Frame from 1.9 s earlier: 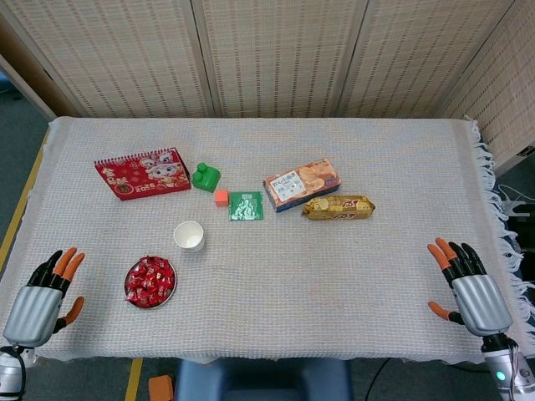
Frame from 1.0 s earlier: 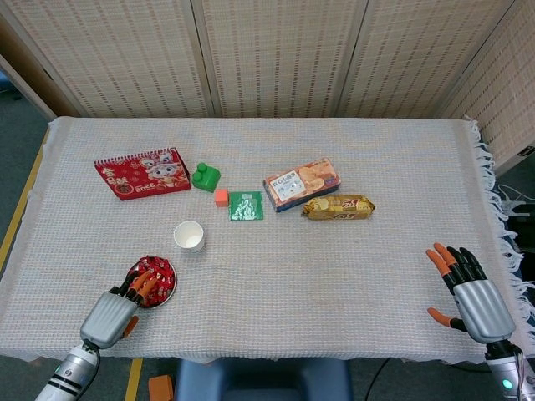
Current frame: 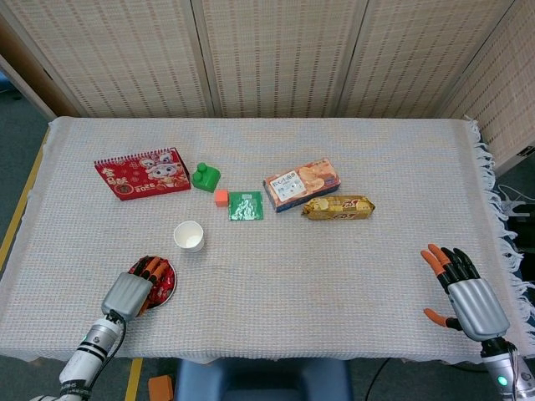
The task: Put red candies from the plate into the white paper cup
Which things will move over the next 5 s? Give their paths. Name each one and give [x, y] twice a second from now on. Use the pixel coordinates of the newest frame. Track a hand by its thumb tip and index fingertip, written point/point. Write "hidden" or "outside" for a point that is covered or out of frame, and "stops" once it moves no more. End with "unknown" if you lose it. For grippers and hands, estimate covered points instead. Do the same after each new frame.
red wrapped candy: hidden hidden hidden [157, 287] [157, 286] [158, 285] [162, 282] [173, 265] [192, 245] [198, 235] [195, 235]
left robot hand: [149, 302]/[167, 264] [149, 303]/[165, 269] [149, 303]/[162, 275] [152, 301]/[160, 279] [154, 297]/[159, 281] [156, 293]/[161, 279] [159, 287]/[164, 273] [168, 270]/[172, 256] [186, 250]/[191, 235] [192, 240]/[198, 225] [189, 240]/[196, 225]

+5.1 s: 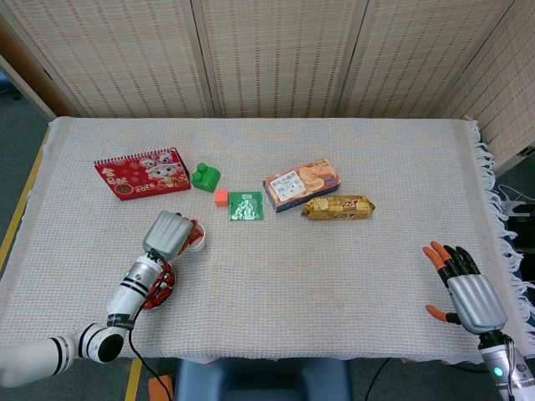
red wrapped candy: [163, 293] [163, 293] [163, 293] [163, 293] [163, 293] [165, 296] [169, 304] stops
red wrapped candy: [167, 283] [167, 283] hidden [166, 282] [166, 283] [163, 287] [159, 294] [160, 295] [166, 286] [187, 257] [199, 255]
red wrapped candy: hidden hidden hidden [155, 287] [155, 287] hidden hidden [154, 292] [159, 280] [181, 247] [195, 235]
red wrapped candy: [165, 275] hidden hidden [165, 275] [164, 276] [161, 280] [156, 284] [157, 282] [160, 271] [181, 237] [194, 226]
left robot hand: [189, 241]/[196, 225] [196, 241]/[202, 221] [203, 241]/[216, 220] [159, 288]/[176, 255] [146, 304]/[163, 271] [150, 303]/[162, 277] [153, 301]/[159, 283] [155, 298]/[160, 282] [160, 288]/[165, 270] [180, 257]/[184, 236] [192, 243]/[199, 223]

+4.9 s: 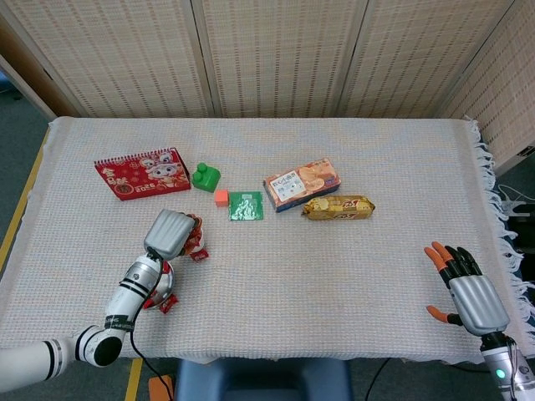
red wrapped candy: [195, 235] [194, 235] [215, 263] [206, 291] [202, 297] [202, 297] [205, 297] [209, 295] [214, 293] [215, 297] [212, 300]
red wrapped candy: [194, 226] [194, 228] [203, 232] [221, 220] [225, 216] stops
left robot hand: [192, 243]/[200, 223] [190, 242]/[198, 222] [192, 240]/[201, 219] [190, 240]/[197, 219] [192, 243]/[204, 216] [192, 277]/[210, 252] [189, 305]/[210, 283] [189, 316]/[209, 294] [197, 309]/[214, 288] [206, 305]/[217, 289] [207, 304]/[215, 291]

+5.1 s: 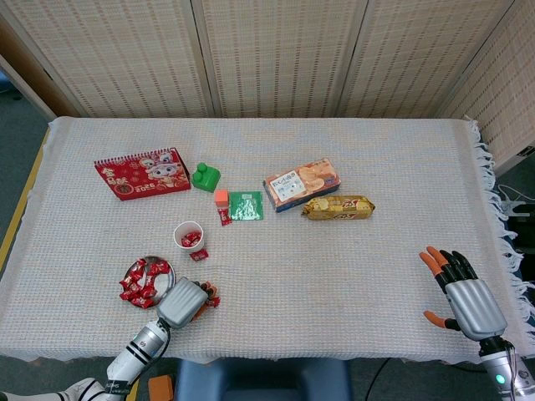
red wrapped candy: [211, 301] [210, 303] [206, 301] [199, 261] [193, 235] [193, 235] hidden [191, 237] stops
left robot hand: [207, 304]/[215, 292] [207, 306]/[216, 293] [202, 304]/[210, 290] [195, 264]/[201, 248] [187, 238]/[193, 221] [188, 237]/[197, 218] [211, 237]/[225, 207] [229, 244]/[244, 217] [234, 237]/[249, 215] [232, 227]/[247, 212] [228, 222]/[240, 212]

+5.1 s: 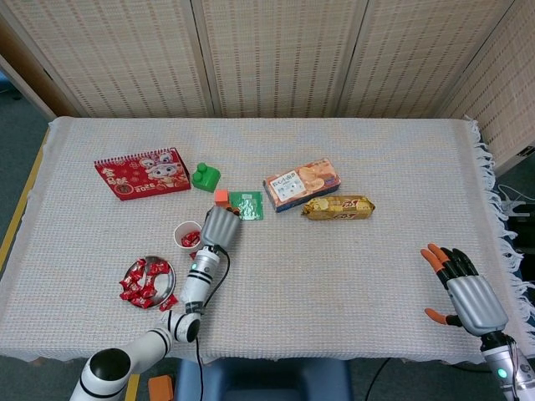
white paper cup: [189, 236] [188, 236] [188, 236] [188, 236] [189, 236] [189, 236] [189, 236] [189, 236] [188, 236] [186, 231] [180, 226]
red wrapped candy: [191, 241] [189, 241] [189, 241] [190, 241] [191, 241] hidden hidden hidden [190, 240] [187, 234] [181, 229]
red wrapped candy: [191, 237] [190, 237] [190, 237] [191, 237] [191, 237] [191, 237] [191, 237] [191, 237] [191, 236] [188, 231] [183, 226]
red wrapped candy: hidden hidden hidden hidden hidden hidden [194, 236] [194, 236] [193, 235] [190, 230] [185, 225]
left robot hand: [227, 221]/[238, 212] [223, 219]/[232, 211] [226, 220]/[235, 211] [212, 224]/[221, 210] [187, 233]/[193, 215] [193, 240]/[201, 221] [192, 245]/[204, 215] [190, 251]/[206, 214] [186, 250]/[201, 216] [183, 244]/[194, 216] [179, 241]/[190, 209]

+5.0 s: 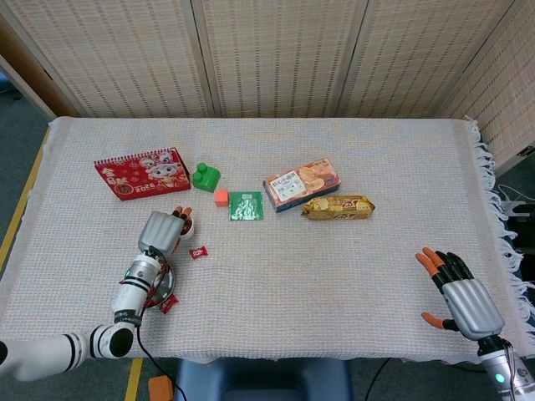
red wrapped candy: [198, 252] [198, 252] [198, 252] [198, 252] hidden hidden hidden hidden hidden hidden [189, 222]
left robot hand: [179, 241]/[190, 209] [187, 250]/[202, 217] [195, 264]/[211, 241] [197, 266]/[213, 248] [199, 260]/[213, 244] [198, 257]/[211, 243] [196, 253]/[205, 242] [195, 239]/[199, 223] [196, 220]/[200, 202] [194, 228]/[202, 203] [174, 266]/[185, 239]

